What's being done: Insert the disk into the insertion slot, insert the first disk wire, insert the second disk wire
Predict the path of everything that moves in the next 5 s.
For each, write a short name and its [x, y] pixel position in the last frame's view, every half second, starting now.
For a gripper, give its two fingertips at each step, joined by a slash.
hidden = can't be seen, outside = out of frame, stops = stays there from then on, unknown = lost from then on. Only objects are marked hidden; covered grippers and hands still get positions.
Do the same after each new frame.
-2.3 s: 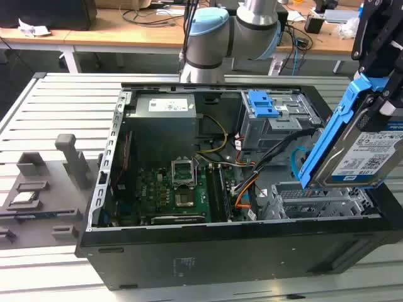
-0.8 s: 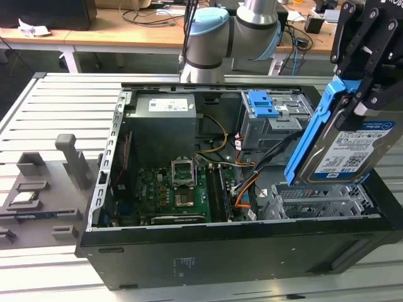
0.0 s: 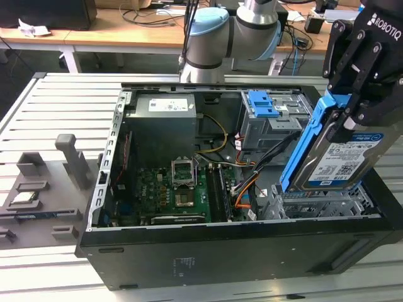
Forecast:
hard disk in blue caddy: [340, 144] [336, 146] [334, 149] [332, 153] [331, 157] [329, 161] [328, 164] [326, 167] [325, 170] [321, 176] [316, 187]
black Robotiq gripper: [337, 142]/[333, 133] [332, 143]/[328, 135] [329, 146]/[325, 137] [328, 150]/[324, 141] [327, 153]/[323, 145] [325, 157]/[321, 148] [323, 160]/[320, 151] [321, 164]/[318, 155] [319, 167]/[316, 158] [317, 169]/[314, 160] [316, 167]/[313, 160]

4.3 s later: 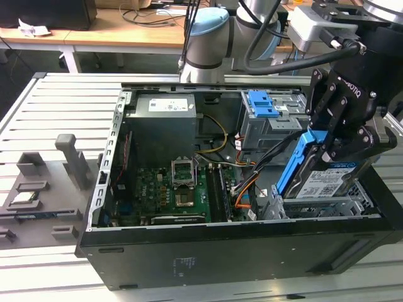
hard disk in blue caddy: [324, 172] [318, 183] [312, 193] [307, 203] stops
black Robotiq gripper: [318, 169]/[315, 160] [316, 167]/[314, 160] [314, 166]/[312, 160] [313, 164]/[311, 160] [312, 164]/[311, 160] [312, 164]/[311, 160] [313, 161]/[312, 158] [314, 157]/[313, 155] [316, 154]/[314, 151] [317, 151]/[315, 148] [318, 149]/[316, 146]

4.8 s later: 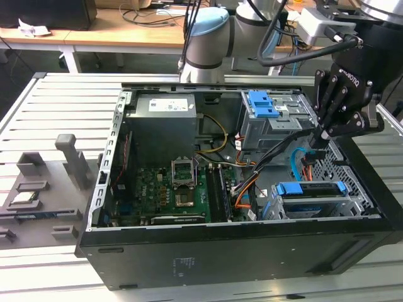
black Robotiq gripper: [317, 148]/[316, 146] [318, 150]/[316, 146] [318, 152]/[316, 147] [319, 154]/[317, 147] [319, 156]/[317, 148] [321, 157]/[317, 147] [319, 158]/[315, 148] [318, 158]/[315, 151] [317, 158]/[315, 154] [319, 164]/[318, 160] [321, 170]/[320, 166]

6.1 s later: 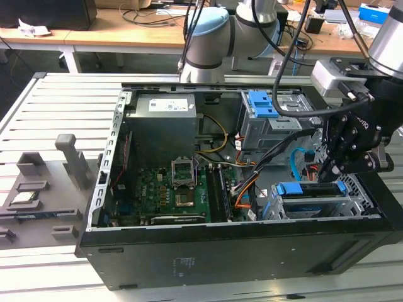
black Robotiq gripper: [326, 182]/[324, 179] [326, 184]/[325, 181] [326, 186]/[325, 183] [326, 187]/[325, 184] [327, 186]/[325, 182] [330, 183]/[327, 175] [335, 173]/[332, 167] [340, 164]/[338, 161] [340, 164]/[339, 161] [341, 164]/[338, 159] [343, 165]/[337, 154]

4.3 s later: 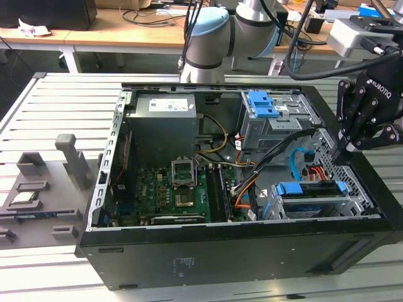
black Robotiq gripper: [341, 164]/[339, 160] [343, 165]/[338, 156] [342, 164]/[335, 152] [337, 162]/[331, 150] [330, 161]/[325, 149] [324, 161]/[318, 149] [320, 162]/[315, 151] [317, 162]/[312, 151] [315, 161]/[311, 150] [314, 160]/[310, 149] [312, 159]/[309, 148]

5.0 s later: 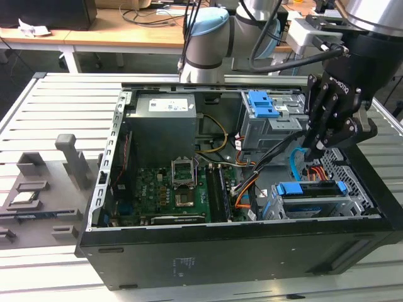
blue SATA data cable: [297, 159] [297, 159] [297, 159] [297, 159] [297, 161] [298, 163] [299, 164] [299, 165] stops
black Robotiq gripper: [312, 159]/[309, 148] [311, 159]/[308, 150] [310, 159]/[308, 153] [309, 159]/[308, 155] [311, 162]/[310, 159] [313, 166]/[312, 163] [315, 171]/[313, 168] [315, 176]/[314, 173] [316, 181]/[315, 178] [317, 185]/[316, 181] [318, 185]/[317, 182]

